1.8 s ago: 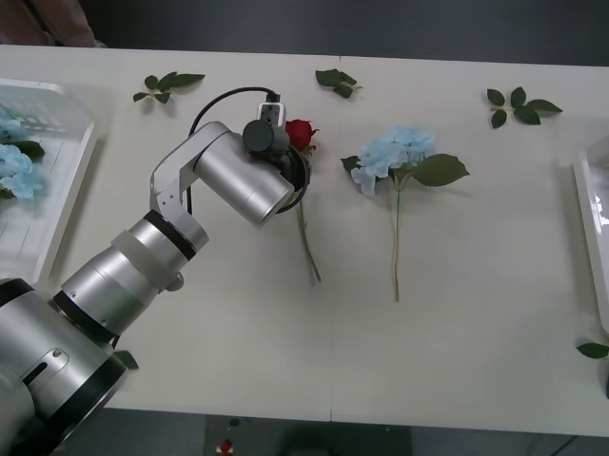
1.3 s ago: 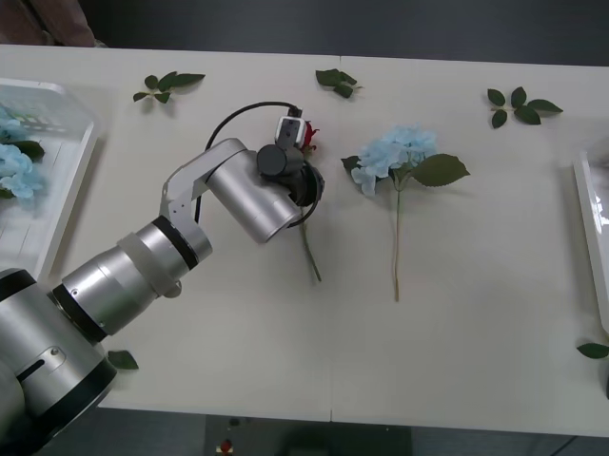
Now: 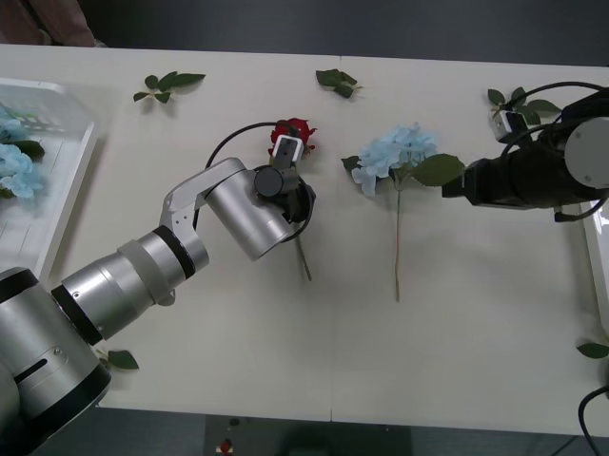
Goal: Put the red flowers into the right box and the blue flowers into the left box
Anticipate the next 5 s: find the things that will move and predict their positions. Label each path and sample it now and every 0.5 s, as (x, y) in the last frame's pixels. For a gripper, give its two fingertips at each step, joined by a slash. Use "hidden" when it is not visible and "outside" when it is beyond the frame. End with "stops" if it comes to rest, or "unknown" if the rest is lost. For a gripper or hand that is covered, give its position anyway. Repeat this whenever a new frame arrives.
red rose: (295, 184) (305, 151) (318, 112) (334, 73) (375, 27) (434, 5) (438, 5) stops
left gripper: (301, 201)/(285, 198) (308, 168)/(300, 167) (322, 131)/(314, 131) (337, 92)/(330, 93) (369, 21)/(362, 24) outside outside outside outside outside outside
right gripper: (442, 191)/(457, 194) (436, 191)/(451, 193) (436, 187)/(450, 189) (438, 183)/(452, 186) (487, 180)/(497, 179) (507, 163)/(525, 151) (512, 115)/(520, 113) (486, 63)/(497, 79) (450, 44)/(464, 63) (438, 50)/(447, 64) (438, 53)/(441, 59)

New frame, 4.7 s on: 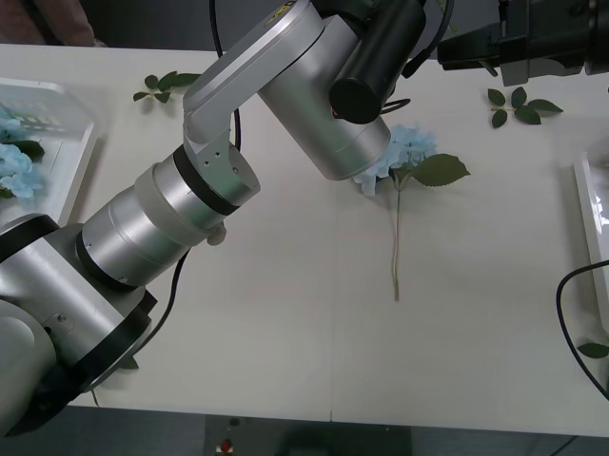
red rose: (440, 5) (443, 4) (473, 3) hidden hidden hidden hidden hidden hidden hidden hidden
left gripper: outside outside outside outside outside outside outside (271, 123)/(227, 99) (249, 162)/(217, 122) (272, 181)/(243, 142) (273, 180)/(245, 142)
right gripper: (438, 52)/(442, 61) (439, 53)/(441, 58) (461, 40)/(462, 46) outside outside outside outside outside outside outside (549, 174)/(561, 175)

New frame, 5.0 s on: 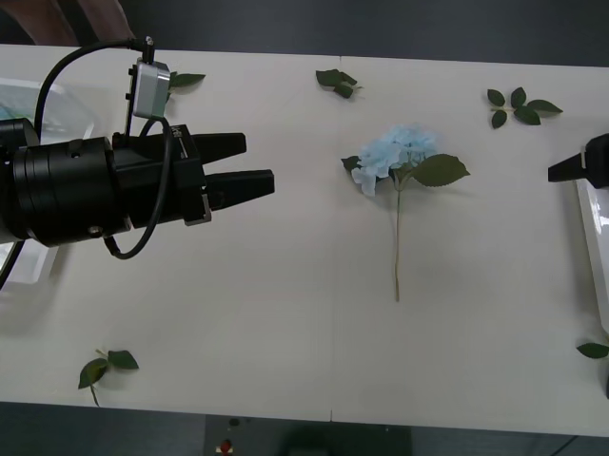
blue hydrangea: (402, 190) (402, 190) (402, 190) (402, 190) (402, 191) (403, 192) (402, 183) (406, 141) (421, 77) (421, 14) (354, 5)
left gripper: (273, 180)/(245, 142) (273, 190)/(247, 150) (273, 198)/(248, 157) (273, 198)/(248, 157) (273, 198)/(248, 157) (273, 198)/(248, 157) (273, 198)/(248, 157) (273, 198)/(248, 157) (273, 198)/(248, 157) (273, 198)/(248, 157) (276, 203)/(255, 168)
right gripper: (549, 174)/(561, 175) (471, 182)/(488, 185) (402, 190)/(426, 194) (379, 194)/(409, 198) (387, 201)/(408, 203) (396, 208)/(408, 209) (400, 203)/(407, 203) (409, 167)/(415, 167) (420, 110)/(424, 113) (413, 43)/(415, 48) (348, 23)/(349, 30)

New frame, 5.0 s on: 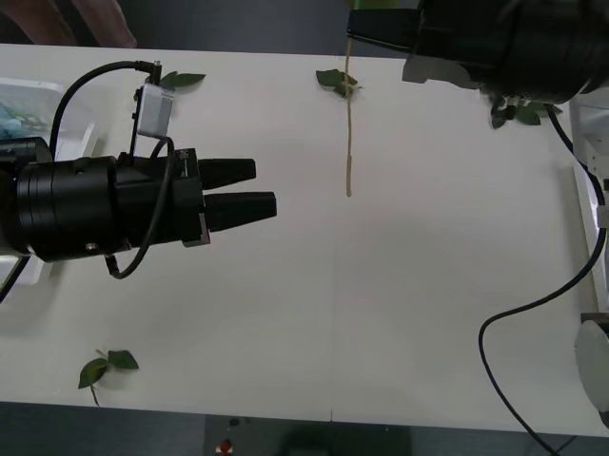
blue hydrangea: (354, 5) (343, 5) (335, 6) (335, 6) (332, 6) (273, 4) (190, 2) (51, 24) (5, 70) (9, 111) (24, 146)
left gripper: (276, 203)/(255, 168) (314, 172)/(286, 150) (358, 152)/(321, 141) (359, 154)/(343, 151) (353, 153)/(348, 153) (301, 128)/(296, 128) (227, 106)/(224, 107) (100, 109)/(99, 112) (39, 143)/(39, 147) (25, 193)/(25, 196) (34, 217)/(29, 225)
right gripper: (348, 23)/(349, 30) (336, 25)/(337, 33) (326, 28)/(327, 35) (326, 28)/(327, 35) (325, 20)/(329, 42) (324, 14)/(329, 45) (324, 9)/(328, 48) (340, 11)/(346, 46) (402, 45)/(409, 57) (483, 119)/(490, 93) (536, 164)/(542, 113)

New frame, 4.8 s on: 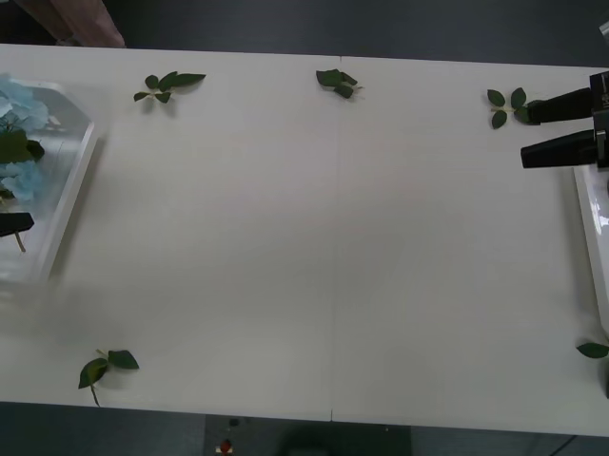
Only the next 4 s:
blue hydrangea: (11, 142) (42, 152) (72, 162) stops
left gripper: (31, 219)/(31, 223) (38, 213)/(26, 227) (45, 207)/(21, 231) (47, 194)/(18, 209) (50, 181)/(15, 188) (87, 143)/(52, 148) (128, 117)/(90, 118) (179, 146)/(140, 126) (212, 173)/(185, 133)
right gripper: (521, 158)/(528, 113) (558, 172)/(563, 114) (594, 187)/(599, 115) (599, 187)/(604, 114) (603, 186)/(607, 114) stops

